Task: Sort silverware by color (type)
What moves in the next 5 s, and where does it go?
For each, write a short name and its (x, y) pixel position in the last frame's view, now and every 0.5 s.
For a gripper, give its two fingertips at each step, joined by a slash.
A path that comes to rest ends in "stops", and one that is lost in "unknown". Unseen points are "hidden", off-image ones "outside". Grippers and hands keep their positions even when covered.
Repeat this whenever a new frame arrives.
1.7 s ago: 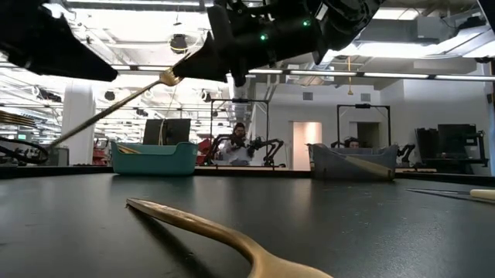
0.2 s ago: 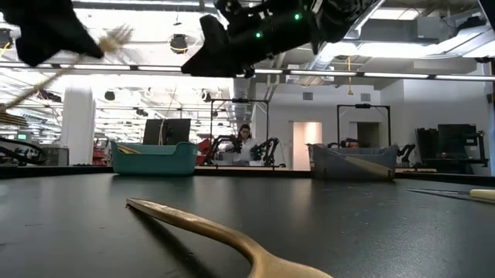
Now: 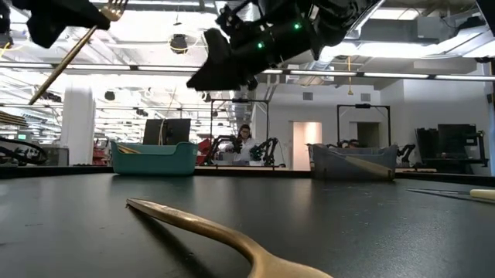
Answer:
gold fork: (81, 43) (48, 50) (24, 70) (17, 94) stops
gold fork: (238, 241) (238, 241) (238, 241) (238, 241) (238, 241) (238, 241) (238, 241) (240, 241) (252, 242) (288, 152) (267, 162)
left gripper: (107, 29)/(109, 23) outside outside outside (111, 59)/(124, 40) (137, 62)/(160, 43) (136, 109)/(157, 105) (133, 185)/(163, 181) (149, 213)/(170, 203) (212, 148)/(217, 144) (208, 135)/(213, 130)
right gripper: (189, 87)/(186, 83) (193, 96)/(190, 92) (197, 105)/(194, 101) (227, 109)/(223, 103) (297, 112)/(293, 105) (346, 125)/(341, 119) (350, 131)/(344, 125) (353, 131)/(346, 125) (353, 123)/(346, 116) (339, 116)/(331, 108) (324, 139)/(314, 131)

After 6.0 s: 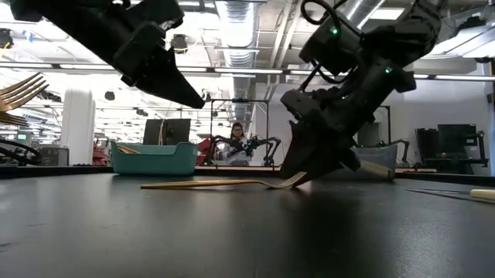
gold fork: (226, 182) (212, 143) (203, 119) (180, 115) (94, 64) (56, 70) (28, 74) (20, 79) (18, 86) (17, 90) (17, 90)
left gripper: (199, 108)/(203, 103) (206, 114)/(212, 110) (212, 122)/(219, 115) (201, 112)/(206, 107) (110, 69)/(114, 62) (37, 78)/(42, 73) outside outside outside (163, 78)/(169, 67) (194, 84)/(203, 76)
right gripper: (293, 186)/(281, 175) (276, 144)/(268, 136) (263, 115)/(258, 109) (252, 88)/(246, 80) (252, 87)/(245, 79) (255, 98)/(248, 90) (256, 100)/(248, 92) (316, 120)/(307, 113) (392, 144)/(381, 139) (457, 172)/(444, 168) (490, 191)/(477, 185)

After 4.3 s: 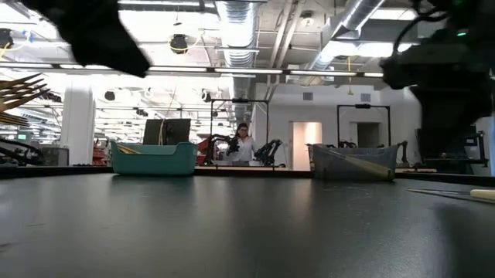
cream-handled knife: (463, 193) (464, 195) (464, 196) (462, 197) (455, 198) (446, 197) (438, 196) (392, 152) (354, 125) (346, 158) (349, 160)
left gripper: (143, 76)/(149, 66) (192, 80)/(200, 70) (194, 95)/(202, 87) (193, 107)/(201, 98) (194, 105)/(203, 96) (193, 105)/(201, 97) (192, 105)/(199, 97) (191, 105)/(198, 100) (189, 108)/(196, 104) (181, 105)/(189, 103) (175, 61)/(179, 53)
right gripper: (437, 159)/(425, 154) (487, 192)/(473, 188) (493, 188)/(483, 181) (493, 191)/(482, 183) (489, 201)/(474, 195) (481, 203)/(471, 196) (473, 205)/(469, 196) (399, 154)/(394, 148) (341, 121)/(337, 118) (349, 148)/(344, 145) (333, 101)/(329, 94)

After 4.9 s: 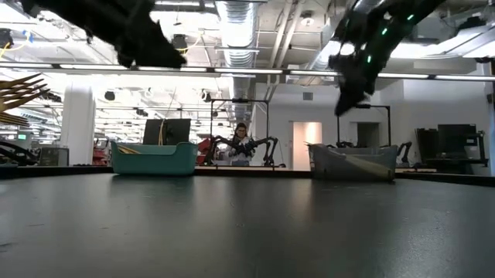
left gripper: (179, 67)/(186, 62) (158, 43)/(157, 30) (141, 43)/(139, 31) (131, 57)/(129, 47) (127, 60)/(125, 52) (130, 65)/(129, 60) stops
right gripper: (340, 116)/(335, 112) (329, 56)/(329, 44) (354, 39)/(358, 28) (379, 48)/(383, 37) (389, 54)/(395, 42) (390, 58)/(395, 47) (395, 60)/(396, 55) (394, 75)/(394, 70) stops

